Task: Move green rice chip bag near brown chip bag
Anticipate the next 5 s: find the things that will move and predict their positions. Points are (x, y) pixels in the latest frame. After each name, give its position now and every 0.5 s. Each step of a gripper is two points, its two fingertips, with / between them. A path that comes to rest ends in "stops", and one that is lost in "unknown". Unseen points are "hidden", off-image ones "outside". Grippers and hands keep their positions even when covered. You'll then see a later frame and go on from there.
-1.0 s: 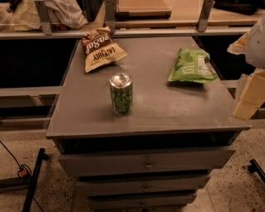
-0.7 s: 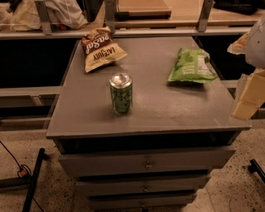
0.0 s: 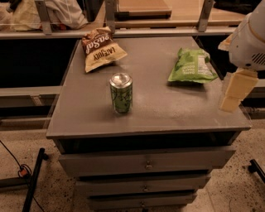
green rice chip bag: (192, 67) (192, 67) (192, 67) (192, 67) (192, 66) (189, 63) (187, 63) (185, 59) (183, 51) (175, 43) (164, 41)
robot gripper with tan fingers: (224, 110)/(219, 48) (216, 102)/(215, 46) (208, 95)/(211, 45) (205, 91)/(208, 45) (200, 89)/(204, 51) (198, 83)/(200, 55) (196, 77)/(199, 60) (195, 69)/(198, 55) (194, 61)/(197, 48) (186, 53)/(189, 40) (174, 50)/(177, 37)

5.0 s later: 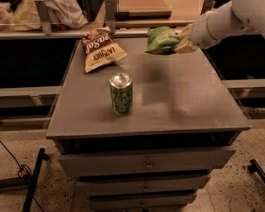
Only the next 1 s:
green rice chip bag: (164, 41) (150, 44) (137, 48)
robot gripper with tan fingers: (174, 50)/(177, 37) (161, 53)/(164, 39) (149, 56)/(151, 42)

